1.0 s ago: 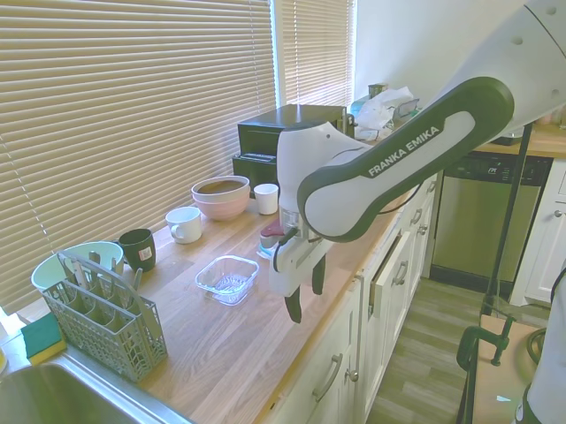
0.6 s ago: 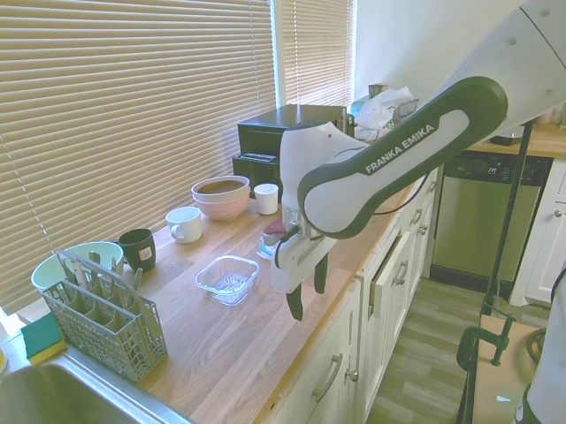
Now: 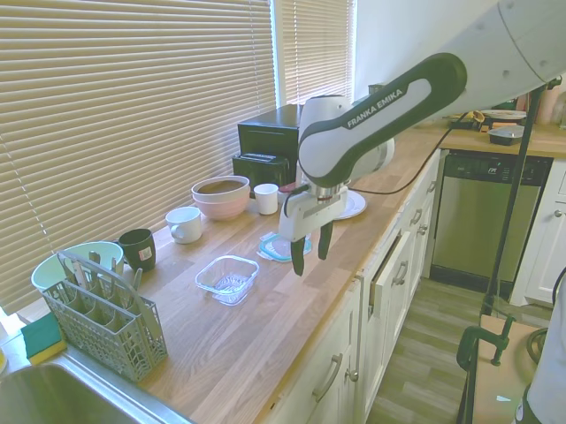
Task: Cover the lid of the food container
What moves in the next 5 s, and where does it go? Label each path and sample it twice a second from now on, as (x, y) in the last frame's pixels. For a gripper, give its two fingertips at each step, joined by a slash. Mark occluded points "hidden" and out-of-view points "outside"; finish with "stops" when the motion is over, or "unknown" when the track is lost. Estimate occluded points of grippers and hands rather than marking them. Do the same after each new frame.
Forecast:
clear lid with teal rim: (285, 246) (285, 246) (285, 246) (285, 246) (285, 246) (284, 247) (283, 247) (282, 250) (280, 252) (286, 250) (284, 234)
gripper: (320, 252)/(300, 265) (326, 228)/(306, 234) (317, 224)/(300, 229) (310, 226)/(293, 229) (301, 233)/(284, 235) (301, 234)/(284, 235) (302, 235)/(286, 236) (301, 238)/(291, 238) (299, 242)/(298, 242) (299, 226)/(299, 226) (280, 204)/(280, 204)

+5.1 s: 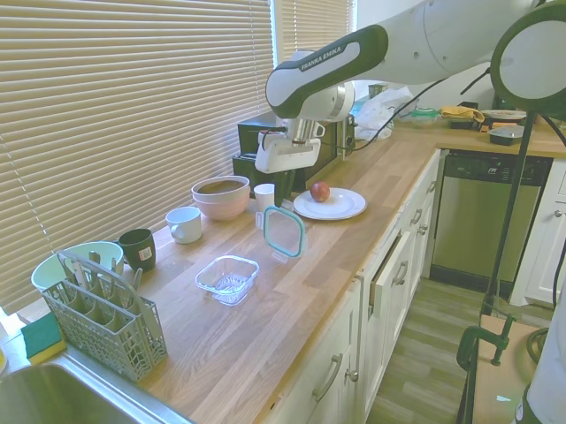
clear lid with teal rim: (284, 231) (259, 226) (243, 232) (234, 241) (231, 254) (230, 263) (228, 267) (225, 269) stops
gripper: (277, 203)/(277, 203) (251, 195)/(251, 195) (234, 200)/(234, 200) (219, 219)/(219, 219) (207, 242)/(207, 242) (201, 262)/(201, 262) (201, 277)/(201, 277) (196, 278)/(196, 278) (195, 276)/(195, 276) (197, 275)/(193, 279) (201, 255)/(189, 266)

